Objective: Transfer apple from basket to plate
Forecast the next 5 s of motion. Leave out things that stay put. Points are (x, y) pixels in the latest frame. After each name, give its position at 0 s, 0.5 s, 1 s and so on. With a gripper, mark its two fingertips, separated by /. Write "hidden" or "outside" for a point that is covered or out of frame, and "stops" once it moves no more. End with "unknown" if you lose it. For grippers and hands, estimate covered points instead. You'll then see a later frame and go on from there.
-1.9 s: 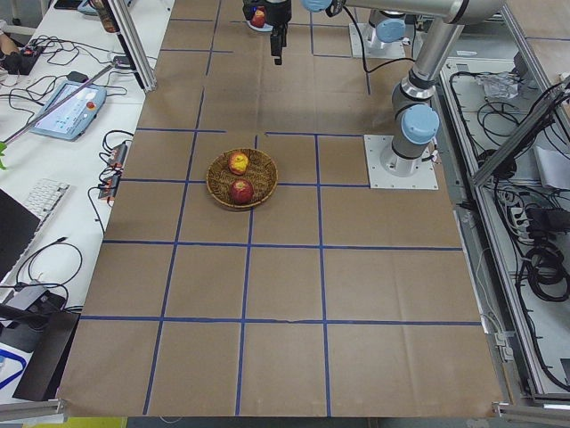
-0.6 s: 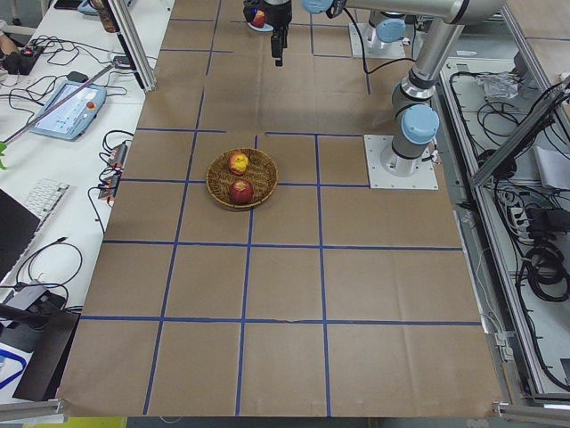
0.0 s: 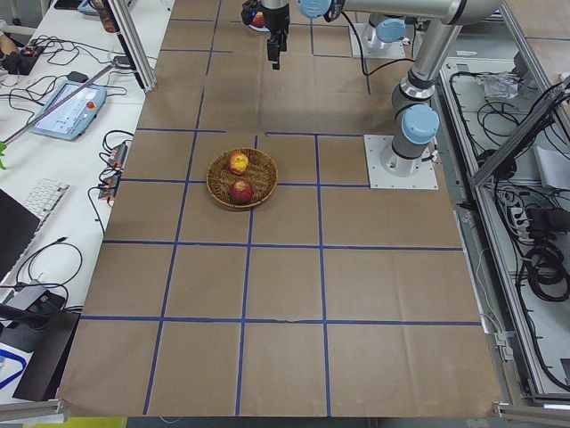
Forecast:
yellow-red apple: (238, 163) (238, 163) (238, 163) (238, 163) (238, 160) (241, 135) (243, 110) (246, 86) (247, 84) stops
robot's left gripper: (276, 70)/(283, 53) (256, 97)/(268, 80) (239, 142)/(254, 125) (229, 164)/(244, 148) (233, 175)/(246, 159) (235, 169)/(244, 158) (235, 125)/(241, 116) (245, 94)/(249, 86) (250, 89)/(253, 81) (249, 89)/(254, 77) (248, 67)/(253, 53)

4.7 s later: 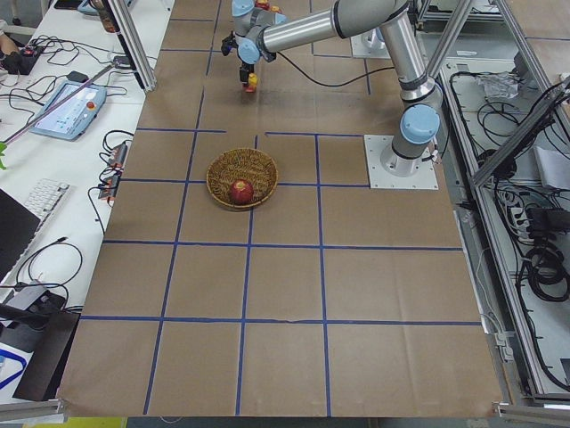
yellow-red apple: (249, 82) (249, 82) (249, 82) (249, 82) (249, 82) (249, 81) (248, 81) (248, 58) (248, 22) hidden hidden
robot's left gripper: (247, 82)/(252, 68) (254, 59)/(261, 44) (267, 56)/(275, 39) (268, 60)/(275, 44) (268, 61)/(276, 44) (270, 65)/(277, 49) stops
robot's right gripper: outside outside (262, 6)/outside (253, 43)/(255, 30) (250, 74)/(253, 60) (251, 85)/(254, 71) (250, 89)/(253, 76) (246, 79)/(248, 70) (246, 32)/(247, 24) outside outside

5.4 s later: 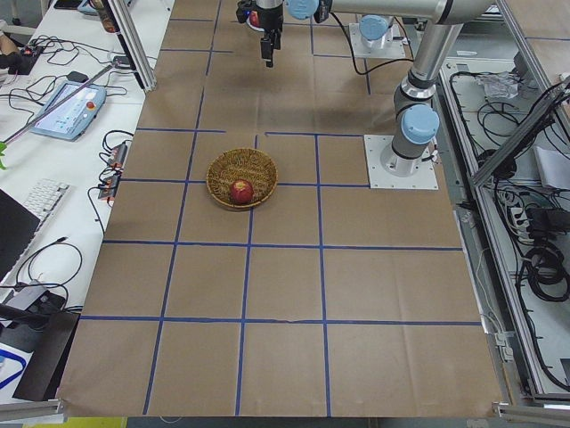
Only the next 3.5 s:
robot's right gripper: (269, 3)/outside (266, 5)/outside (265, 5)/outside outside outside outside outside outside

